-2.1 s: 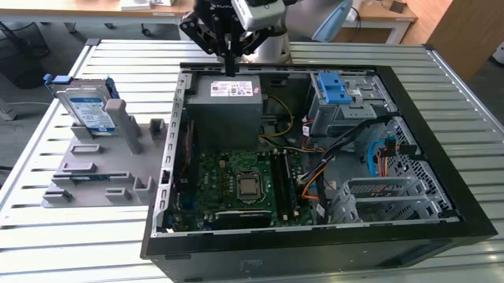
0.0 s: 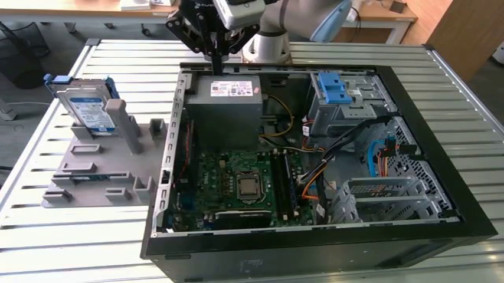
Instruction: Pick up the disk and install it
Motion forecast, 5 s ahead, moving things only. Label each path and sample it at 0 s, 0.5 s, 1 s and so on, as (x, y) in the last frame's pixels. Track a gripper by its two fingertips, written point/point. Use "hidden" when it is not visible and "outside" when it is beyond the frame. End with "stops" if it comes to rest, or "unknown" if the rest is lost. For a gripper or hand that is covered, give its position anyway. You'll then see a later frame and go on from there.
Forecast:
gripper: (221, 74)/(220, 74) (216, 73)/(216, 73) (213, 73)/(212, 73) (210, 73)/(209, 73) (207, 73)/(206, 73) (204, 72)/(203, 72) (201, 72)/(200, 72) (198, 72)/(197, 72) (194, 72)/(194, 72) (191, 72)/(190, 72) (187, 72)/(186, 72)

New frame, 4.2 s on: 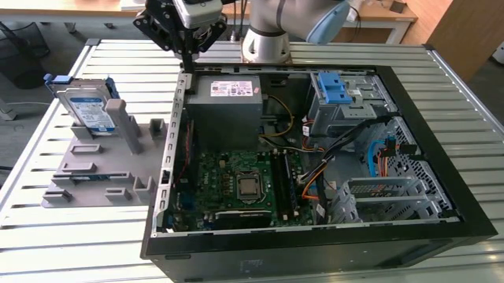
gripper: (193, 72)/(193, 72) (189, 72)/(189, 72) (185, 71)/(184, 71) (181, 71)/(180, 71) (177, 70)/(176, 70) (172, 70)/(172, 70) (167, 69)/(167, 69) (163, 69)/(162, 69) (158, 69)/(158, 69) (154, 69)/(153, 69) (149, 68)/(148, 68)

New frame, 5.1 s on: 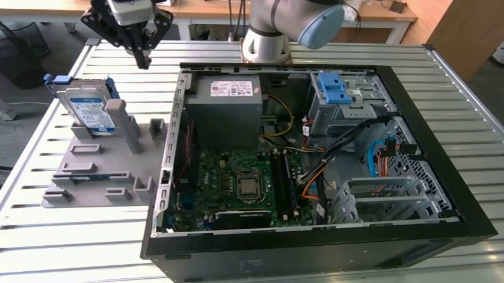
gripper: (147, 68)/(147, 68) (140, 68)/(140, 68) (134, 68)/(134, 68) (134, 68)/(134, 68) (129, 68)/(129, 68) (122, 68)/(122, 68) (115, 65)/(114, 65) (103, 64)/(102, 64) (97, 65)/(97, 65) (95, 66)/(94, 66) (86, 66)/(86, 66)

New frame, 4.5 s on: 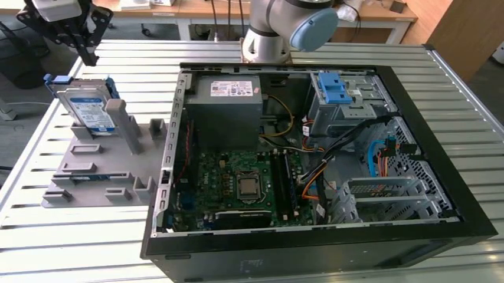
gripper: (95, 66)/(94, 66) (86, 66)/(86, 66) (78, 67)/(77, 67) (68, 67)/(68, 67) (63, 68)/(63, 68) stops

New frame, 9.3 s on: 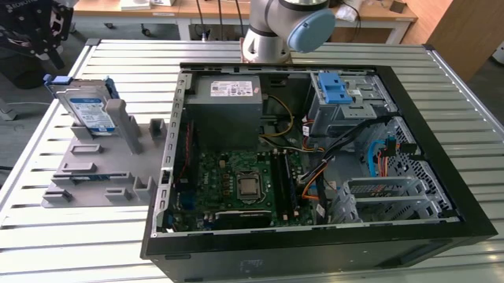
gripper: (61, 69)/(60, 69) (60, 70)/(60, 70) (60, 71)/(60, 71) (60, 71)/(60, 71) (63, 69)/(57, 74) (66, 66)/(54, 77) (67, 64)/(52, 81) (68, 64)/(53, 84) (68, 66)/(53, 86) (71, 69)/(56, 89) (71, 71)/(57, 91)

